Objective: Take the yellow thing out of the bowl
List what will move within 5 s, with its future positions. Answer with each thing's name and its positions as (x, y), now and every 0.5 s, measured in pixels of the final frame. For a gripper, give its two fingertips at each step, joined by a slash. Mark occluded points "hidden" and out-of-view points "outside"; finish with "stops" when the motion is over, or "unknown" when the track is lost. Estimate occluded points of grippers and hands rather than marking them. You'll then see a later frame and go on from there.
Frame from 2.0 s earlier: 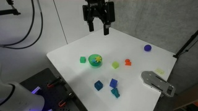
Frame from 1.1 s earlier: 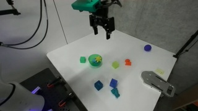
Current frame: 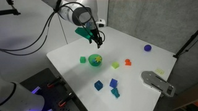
yellow star-shaped toy: (98, 59) (98, 59) (98, 59) (98, 59) (98, 59) (98, 59) (99, 57) (105, 63) (113, 71) (120, 80) (118, 79)
gripper: (99, 48)/(91, 44) (98, 53)/(91, 48) (99, 57)/(93, 52) (100, 59)/(94, 55) (100, 60)/(95, 55) (100, 60)/(97, 58) (100, 58)/(98, 56) (106, 55)/(104, 53) (117, 67)/(114, 65) (122, 79)/(119, 76) (119, 82)/(117, 79)

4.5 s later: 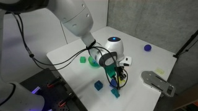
yellow star-shaped toy: (121, 80) (118, 79) (115, 78) (115, 79) (116, 80) stops
gripper: (122, 80)/(119, 77) (119, 82)/(117, 79) (116, 78)/(114, 75) (116, 78)/(115, 74) (116, 80)/(114, 77) (116, 82)/(113, 77) (118, 83)/(113, 75) (121, 77)/(116, 68) (120, 69)/(114, 62) (113, 61)/(105, 54) (104, 55)/(96, 47)

